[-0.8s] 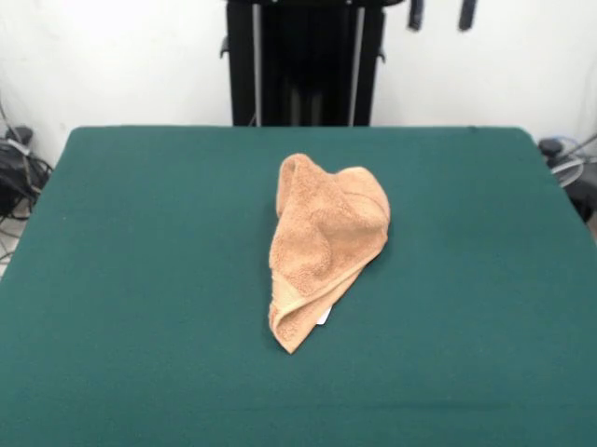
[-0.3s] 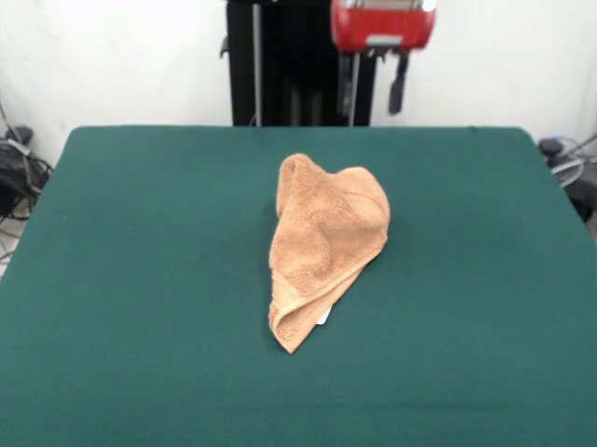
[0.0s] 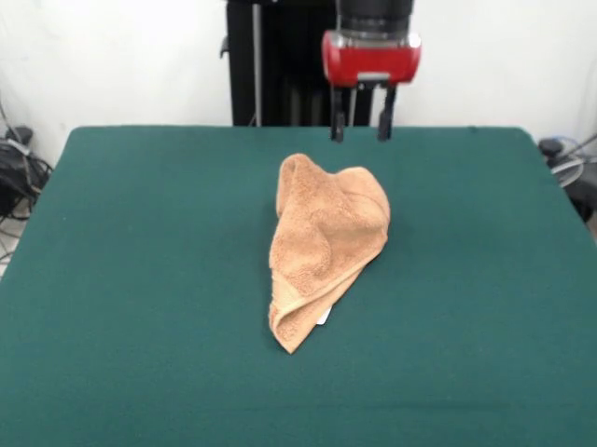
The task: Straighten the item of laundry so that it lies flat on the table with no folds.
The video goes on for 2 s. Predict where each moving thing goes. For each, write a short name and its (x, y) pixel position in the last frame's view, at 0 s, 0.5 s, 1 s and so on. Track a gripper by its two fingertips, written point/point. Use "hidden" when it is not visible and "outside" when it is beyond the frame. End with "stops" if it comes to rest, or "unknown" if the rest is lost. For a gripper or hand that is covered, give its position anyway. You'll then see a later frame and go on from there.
orange towel: (325, 240) (329, 240) (332, 240) (336, 239) (343, 238)
gripper: (384, 135)/(350, 137) (387, 176)/(358, 181) (394, 204)/(367, 210) (395, 204)/(368, 211) (394, 206)/(394, 206)

